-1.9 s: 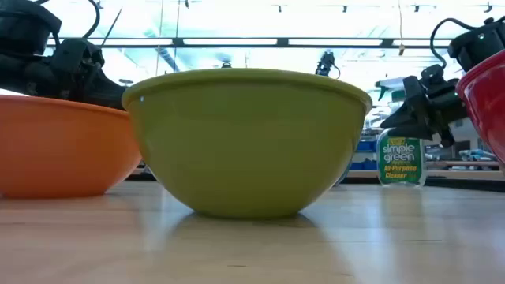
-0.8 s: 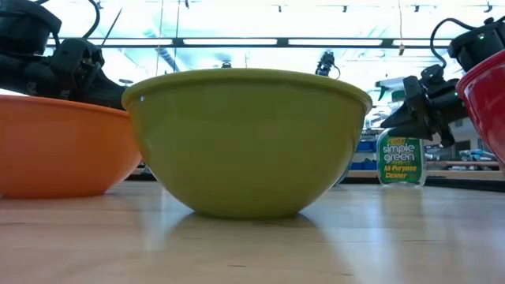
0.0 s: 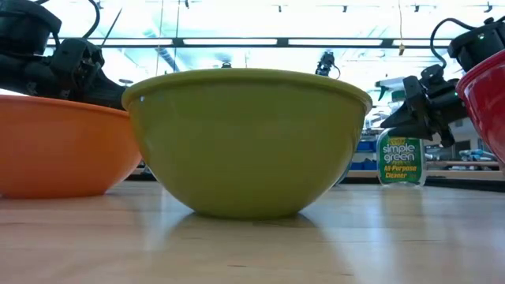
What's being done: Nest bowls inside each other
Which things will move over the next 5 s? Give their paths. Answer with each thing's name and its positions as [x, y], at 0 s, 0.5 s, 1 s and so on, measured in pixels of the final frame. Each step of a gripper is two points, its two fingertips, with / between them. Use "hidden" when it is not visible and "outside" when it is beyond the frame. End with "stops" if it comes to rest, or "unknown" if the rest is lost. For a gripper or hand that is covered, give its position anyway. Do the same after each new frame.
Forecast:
robot's left gripper: [141, 111]/[139, 102] [144, 101]/[143, 88] [146, 79]/[147, 64] [146, 63]/[145, 45] [144, 54]/[141, 35] [167, 49]/[171, 32] [149, 58]/[157, 51] [146, 54]/[153, 46] [141, 45]/[144, 37] [132, 51]/[133, 45] [142, 62]/[145, 52]
robot's right gripper: [381, 127]/[389, 134] [381, 127]/[389, 134] [381, 127]/[389, 134] [381, 126]/[388, 133] [377, 57]/[378, 70] [329, 49]/[331, 62] [264, 55]/[267, 67] [206, 50]/[212, 64] [195, 47]/[203, 61] [181, 66]/[192, 79] [181, 88]/[196, 105]

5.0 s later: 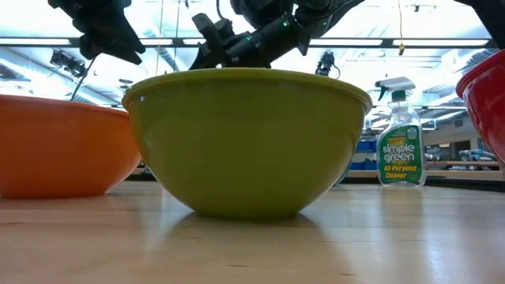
orange bowl: [46, 145] [46, 145] [46, 145] [64, 145] [86, 137] [115, 116] [144, 95] [195, 68] [280, 34] [365, 0] [428, 0]
lime green bowl: [247, 142] [247, 142] [247, 142] [247, 142] [248, 142] [249, 142] [251, 141] [254, 141] [260, 141] [267, 140] [267, 140]
robot's left gripper: [142, 62]/[145, 52] [141, 57]/[145, 46] [139, 59]/[142, 48] [134, 63]/[138, 53] [134, 63]/[138, 53] [132, 59]/[136, 48] [142, 32]/[145, 17] [148, 26]/[150, 12] [150, 31]/[154, 18] [164, 49]/[170, 38] [172, 44]/[178, 34]
robot's right gripper: [181, 88]/[196, 105] [163, 59]/[182, 81] [134, 105]/[159, 117] [145, 131]/[165, 137] [162, 138]/[164, 139] [160, 127]/[162, 128] [168, 85]/[169, 87] [209, 49]/[210, 51] outside/[251, 0] outside outside

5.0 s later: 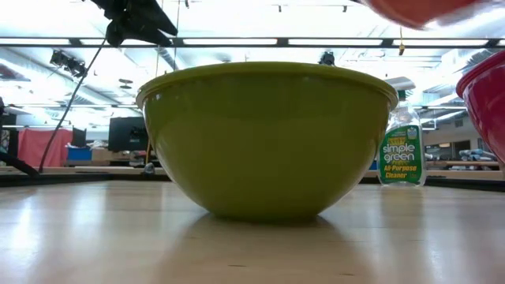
orange bowl: [428, 0] [503, 71] hidden hidden hidden hidden hidden hidden hidden hidden hidden
lime green bowl: [267, 140] [267, 140] [267, 140] [267, 140] [267, 140] [267, 140] [267, 140] [267, 140] [267, 140] [270, 137] [285, 118]
robot's left gripper: [172, 44]/[178, 34] [178, 44]/[186, 35] [197, 51]/[206, 40] [201, 48]/[210, 36] [210, 51]/[217, 34] [207, 92]/[217, 72] [206, 85]/[218, 69] [212, 123]/[223, 109] [211, 131]/[222, 118] [202, 157]/[208, 152] [237, 112]/[238, 111]
robot's right gripper: outside [497, 53]/[491, 58] outside outside outside/[480, 67] [440, 24]/[425, 49] [388, 35]/[379, 47] [381, 39]/[373, 51] [382, 39]/[374, 51] [381, 41]/[373, 52] [395, 37]/[388, 50]

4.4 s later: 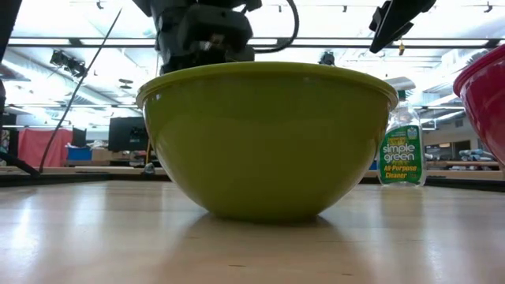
lime green bowl: [267, 140] [282, 121] [297, 103] [312, 84] [296, 104] [296, 99] [299, 94] [301, 101] [292, 105] [295, 112] [322, 92]
robot's left gripper: [205, 152]/[213, 145] [222, 129]/[223, 127] [288, 66]/[288, 64] [267, 97]/[268, 96] [258, 103]/[260, 102] [262, 100]/[263, 99] [264, 98]/[266, 97] [266, 97]/[271, 94] [257, 106]/[259, 105] [254, 112]/[256, 111] [279, 99]/[281, 98]
robot's right gripper: [382, 42]/[374, 53] [388, 41]/[381, 53] [391, 17]/[389, 30] [350, 52]/[353, 60] [325, 84]/[329, 88] [331, 92]/[331, 92] [333, 79]/[333, 80] [338, 82]/[339, 82] [332, 96]/[338, 101] [324, 89]/[331, 98] [336, 109]/[340, 113]

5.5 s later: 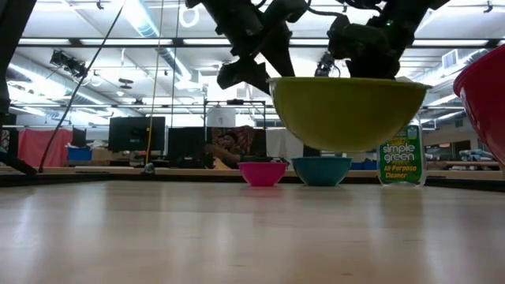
lime green bowl: [348, 113] [414, 46] [489, 5] hidden hidden hidden hidden hidden hidden hidden hidden
small pink bowl: [263, 174] [263, 174] [263, 174] [263, 174] [263, 174] [263, 174] [263, 174] [263, 174] [263, 174] [261, 173] [264, 158]
robot's left gripper: [280, 99]/[294, 87] [294, 55]/[307, 28] [288, 68]/[300, 49] [280, 76]/[293, 61] [264, 88]/[277, 78] [247, 111]/[261, 105] [252, 117]/[264, 112] [241, 140]/[253, 130] [224, 165]/[239, 158] [237, 182]/[251, 174] [246, 172]/[246, 171]
robot's right gripper: [348, 115]/[349, 115] [403, 88]/[403, 90] [497, 18]/[494, 21] outside outside outside outside [471, 42]/[462, 55] [429, 48]/[424, 56] [423, 49]/[420, 57] [415, 48]/[413, 57]

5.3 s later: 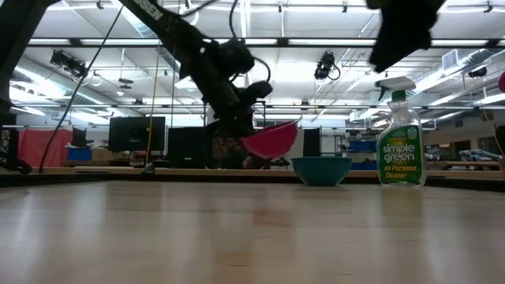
small pink bowl: [271, 140] [284, 116] [287, 98] [290, 99] [297, 101] [330, 93] [362, 85] [480, 0] [503, 0] [497, 14] [466, 18]
robot's left gripper: [256, 150]/[257, 150] [267, 124]/[267, 123] [270, 102]/[271, 101] [270, 101]/[272, 101] [263, 106]/[283, 99] [258, 88]/[273, 83] [259, 87]/[275, 80] [280, 64]/[298, 51] [292, 40]/[310, 22] [282, 109]/[299, 95] [281, 160]/[297, 146]
robot's right gripper: [369, 67]/[375, 74] [305, 87]/[316, 93] [303, 93]/[314, 97] [308, 96]/[309, 97] [309, 98]/[310, 99] [334, 94]/[335, 95] [367, 83]/[367, 84] [479, 9]/[476, 15] outside [486, 36]/[484, 40] [446, 41]/[445, 44]

